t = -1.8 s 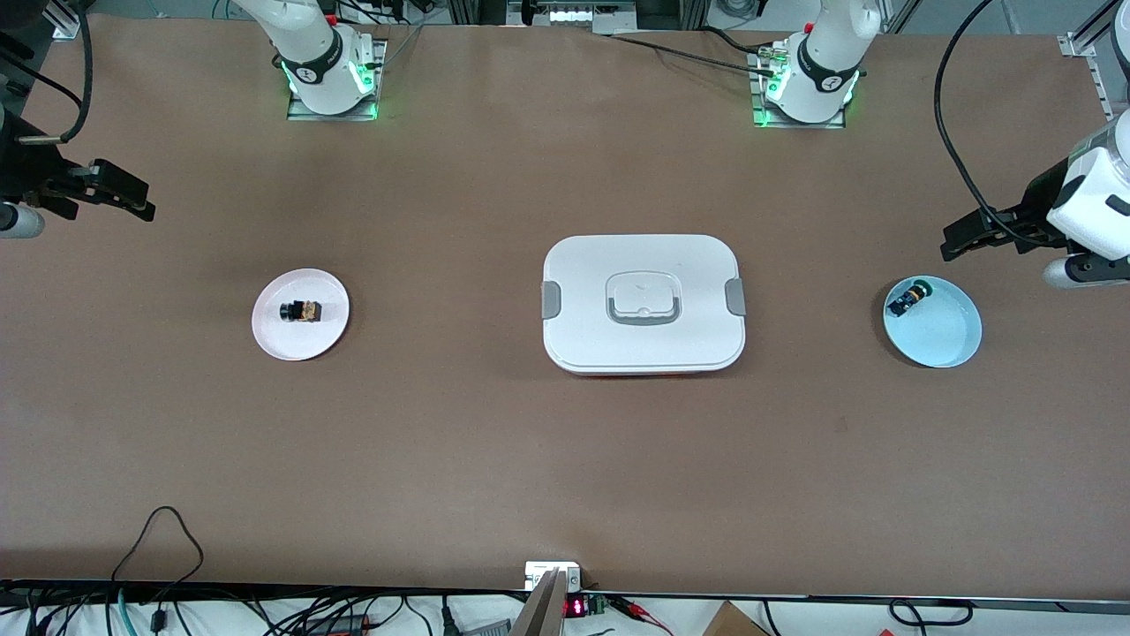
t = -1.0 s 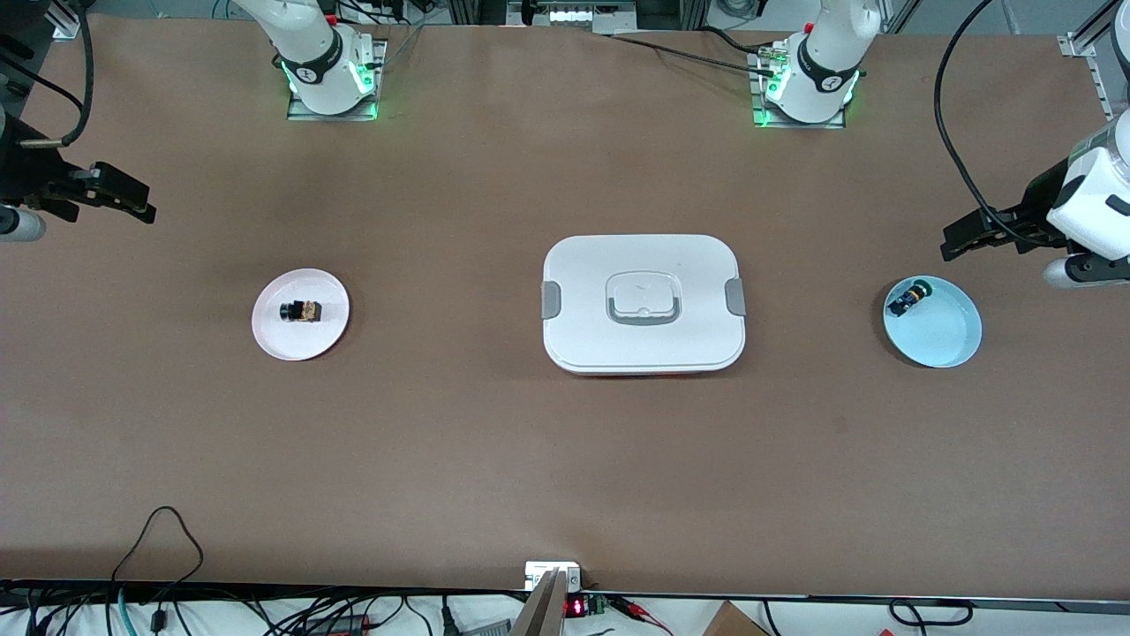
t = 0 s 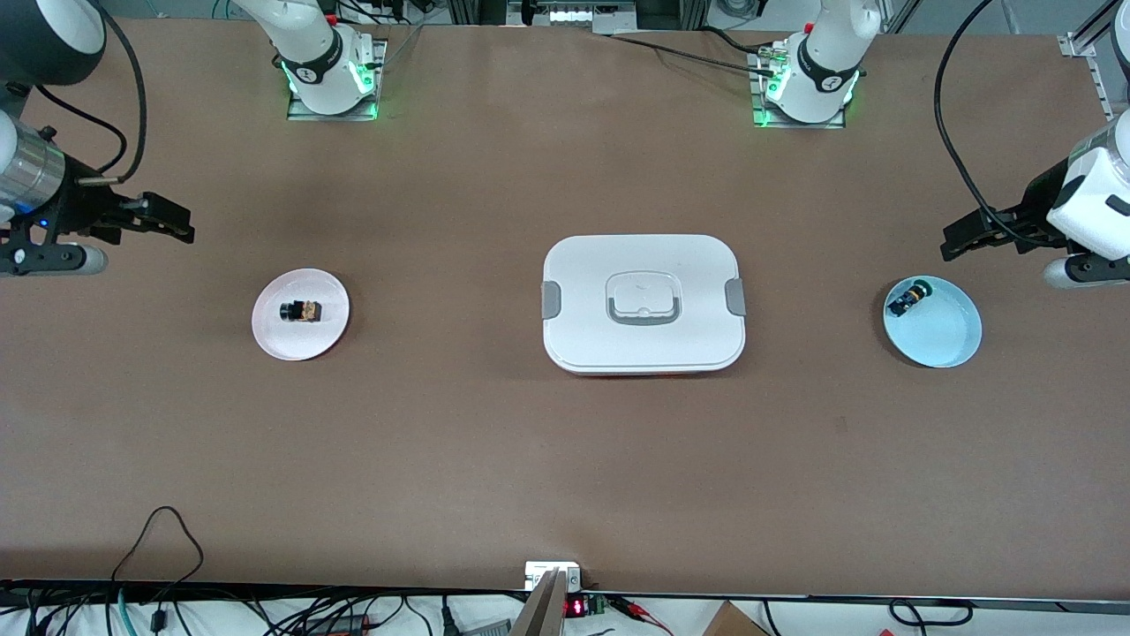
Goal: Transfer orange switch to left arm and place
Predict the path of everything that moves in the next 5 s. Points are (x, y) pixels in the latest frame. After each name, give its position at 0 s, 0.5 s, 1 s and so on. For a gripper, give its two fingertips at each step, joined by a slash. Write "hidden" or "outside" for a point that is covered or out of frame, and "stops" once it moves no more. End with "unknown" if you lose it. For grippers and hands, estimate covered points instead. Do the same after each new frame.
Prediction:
robot's right gripper: (121, 238)/(188, 237) (144, 263)/(207, 263) (164, 286)/(223, 289) (197, 297)/(252, 299) (227, 297)/(278, 298) (251, 306)/(300, 307) (255, 311)/(302, 312) (261, 312)/(307, 314) (266, 316)/(312, 316) (269, 315)/(315, 315) (277, 312)/(321, 310)

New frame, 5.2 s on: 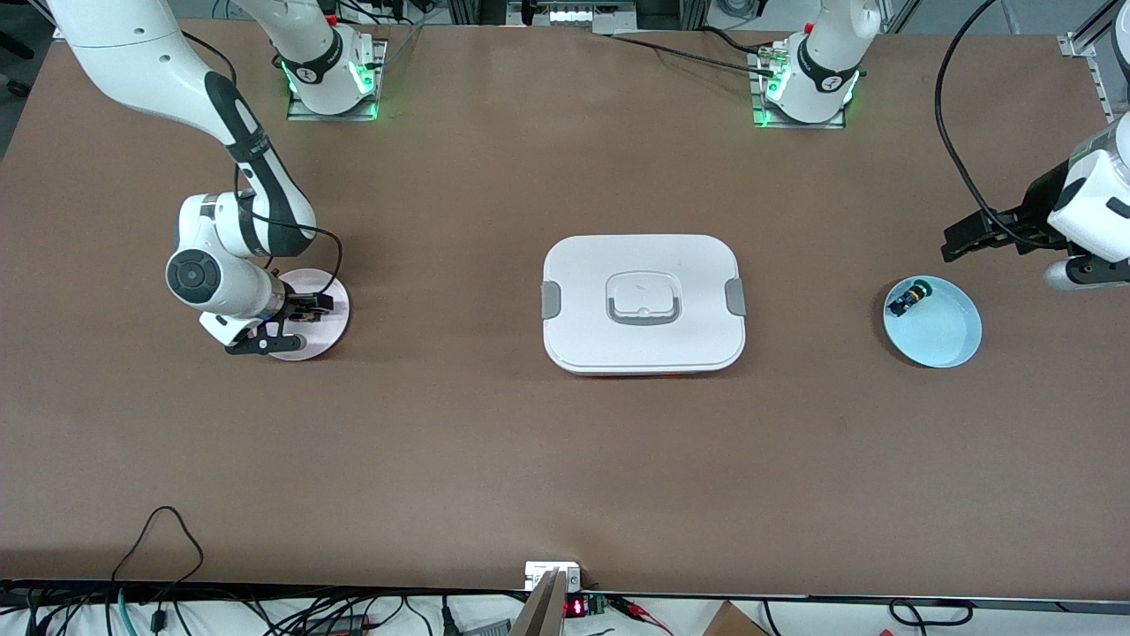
orange and black switch: (311, 307) (309, 307) (308, 309) (305, 307) (301, 299) (299, 289) (327, 282) (339, 273) (347, 268) (355, 264) (366, 265)
robot's right gripper: (278, 312)/(322, 309) (285, 314)/(318, 311) (282, 317)/(317, 314) (271, 317)/(309, 313) (265, 309)/(305, 304) (263, 306)/(303, 295) (299, 301)/(339, 282) (319, 295)/(350, 266) (339, 283)/(358, 244) (355, 285)/(364, 239) (372, 283)/(370, 235)

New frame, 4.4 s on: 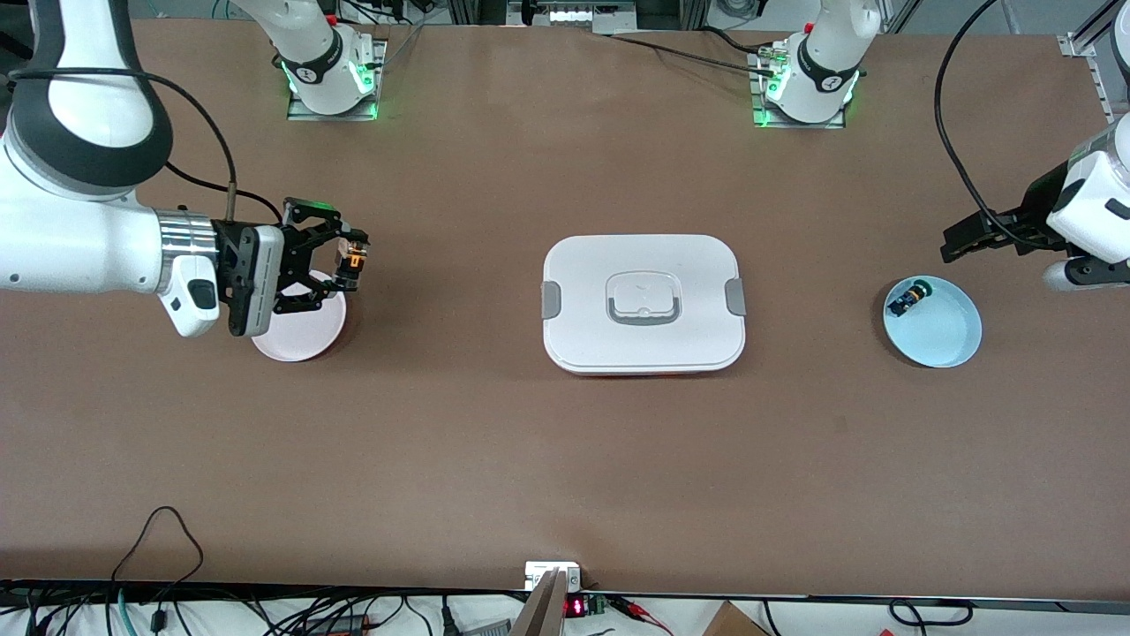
orange and black switch: (353, 263) (364, 265) (374, 267) (390, 270) (453, 272) (515, 270) (555, 254) (572, 247) (574, 247) (604, 245) (637, 243)
robot's left gripper: (947, 255)/(1014, 249) (947, 256)/(1014, 250) (946, 257)/(1013, 251) (931, 258)/(996, 254) (838, 234)/(893, 240) (702, 234)/(721, 236) (593, 243)/(609, 236) (583, 249)/(595, 240) (569, 247)/(577, 241) (569, 247)/(575, 242) (610, 246)/(616, 242)
robot's right gripper: (353, 283)/(364, 239) (369, 284)/(368, 236) (387, 284)/(381, 234) (408, 288)/(399, 238) (470, 291)/(462, 240) (532, 291)/(528, 240) (583, 269)/(580, 217) (584, 270)/(581, 217) (587, 269)/(584, 215) (588, 269)/(585, 215) (584, 277)/(579, 206)

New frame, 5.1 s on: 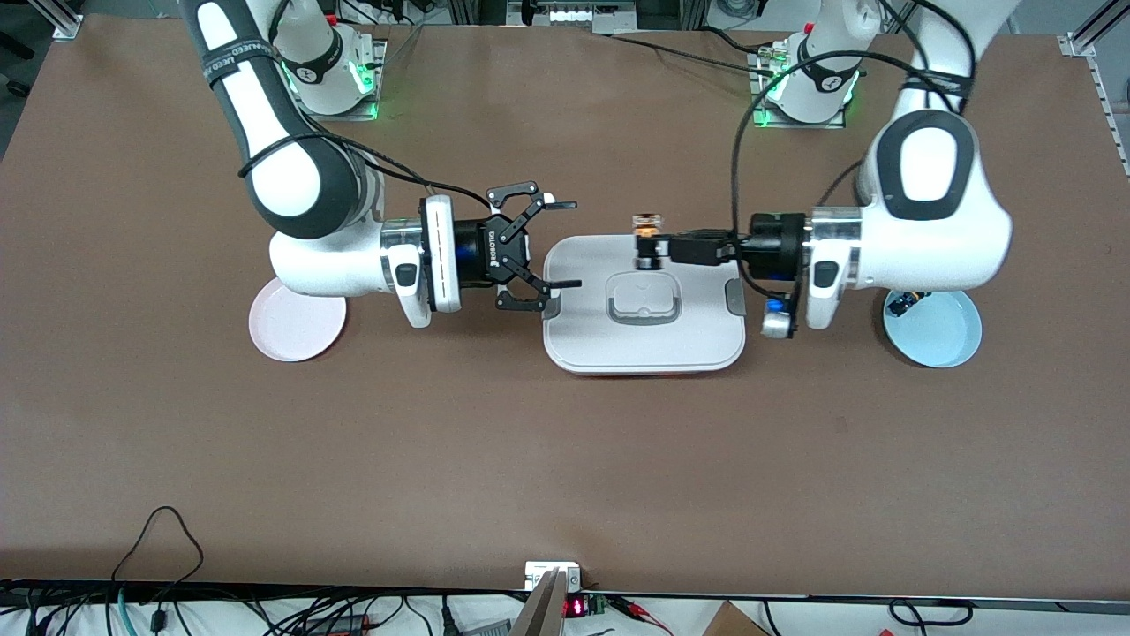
orange and black switch: (646, 242) (765, 260) (883, 278) (944, 299) (941, 318) (949, 325) stops
robot's left gripper: (639, 245)/(646, 242) (783, 254)/(798, 251) (902, 274)/(924, 271) (943, 309)/(966, 306) (926, 319)/(948, 316) (938, 326)/(959, 323) (937, 329)/(961, 326) (961, 348)/(1012, 343) (941, 302)/(1010, 303) (935, 224)/(1003, 227) (938, 217)/(1005, 217)
robot's right gripper: (581, 279)/(577, 208) (519, 300)/(512, 227) (465, 305)/(459, 246) (402, 284)/(415, 249) (340, 275)/(375, 257) (222, 279)/(278, 264) (111, 295)/(180, 287) (66, 278)/(135, 279) (84, 255)/(153, 257) (81, 233)/(151, 234) (83, 224)/(152, 225)

